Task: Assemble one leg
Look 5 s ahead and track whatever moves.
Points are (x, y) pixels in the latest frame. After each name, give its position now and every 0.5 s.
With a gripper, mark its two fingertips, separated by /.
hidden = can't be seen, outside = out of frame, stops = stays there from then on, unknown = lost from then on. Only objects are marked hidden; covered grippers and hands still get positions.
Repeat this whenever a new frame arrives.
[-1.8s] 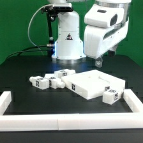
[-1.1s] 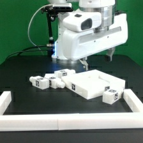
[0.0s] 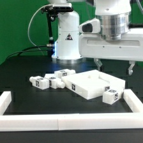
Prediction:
white table leg with tags: (113, 95) (113, 95) (113, 95) (113, 96) (116, 96) (118, 96) (120, 96) stops
gripper: (104, 72)/(126, 74) (107, 83)/(129, 86) (101, 88)/(123, 91) (105, 93)/(127, 96) (109, 94)/(123, 95) (116, 94)/(117, 94) (112, 86)/(112, 86) (116, 90)/(126, 90) (111, 88)/(133, 87) (111, 86)/(131, 83) (111, 92)/(131, 90)

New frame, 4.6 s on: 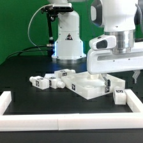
white table leg with tags: (120, 96) (120, 96) (120, 96) (120, 93) (93, 75) (76, 64) (68, 70) (47, 83) (35, 90) (33, 92) (33, 94)
gripper: (111, 86)/(131, 84) (111, 92)/(131, 90) (112, 92)/(125, 91) (114, 89)/(123, 88) (97, 67)/(107, 66) (70, 62)/(80, 60) (61, 64)/(71, 63) (35, 83)/(44, 82) (27, 87)/(36, 85) (24, 87)/(36, 85) (33, 77)/(52, 73)

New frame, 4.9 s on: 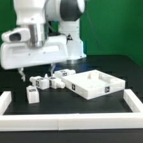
white square tabletop: (93, 84) (93, 84) (93, 84) (93, 84) (95, 83) (100, 80) (93, 72) (94, 79) (98, 91) (103, 101) (105, 103)
gripper: (27, 79)/(47, 76) (59, 78)/(77, 75) (64, 85)/(82, 81) (66, 91)/(83, 86) (74, 89)/(76, 88) (77, 80)/(79, 80) (62, 70)/(63, 70) (63, 81)/(65, 81) (69, 94)/(70, 94) (72, 104)/(74, 104) (72, 107)/(74, 106)

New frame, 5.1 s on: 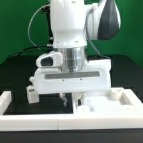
white table leg with tags: (33, 94) (33, 94) (33, 94) (33, 94) (33, 94) (33, 94) (33, 94) (33, 94) hidden (55, 84) (79, 75)
gripper: (70, 107)/(76, 106) (54, 85)/(78, 83) (50, 84)/(74, 82) (19, 85)/(44, 83) (19, 84)/(42, 81) (27, 86)/(49, 82) (19, 90)/(40, 86) (21, 94)/(42, 91) (27, 95)/(38, 94) (52, 81)/(62, 80) (56, 77)/(67, 77)

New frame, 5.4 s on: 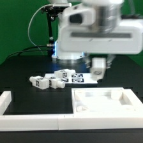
white table leg with tags: (98, 69) (115, 65) (124, 76) (126, 80) (127, 85) (128, 90) (129, 95) (129, 95) stops
gripper: (89, 68)/(100, 68) (110, 61)/(121, 61) (117, 70)/(129, 69) (121, 73)/(132, 72) (120, 75)/(131, 75) (123, 83)/(135, 82) (124, 87)/(135, 87) (124, 90)/(135, 89) (116, 87)/(141, 86) (119, 90)/outside (125, 90)/(138, 90)

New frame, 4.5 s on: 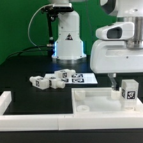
gripper: (119, 90)/outside (125, 90)/(138, 90) (122, 90)/(133, 92) (124, 89)/(128, 92) (119, 90)/(139, 94) (120, 89)/outside (127, 87)/outside (125, 88)/(138, 88) (126, 88)/(136, 90) (129, 88)/(134, 91) (122, 87)/(141, 91)

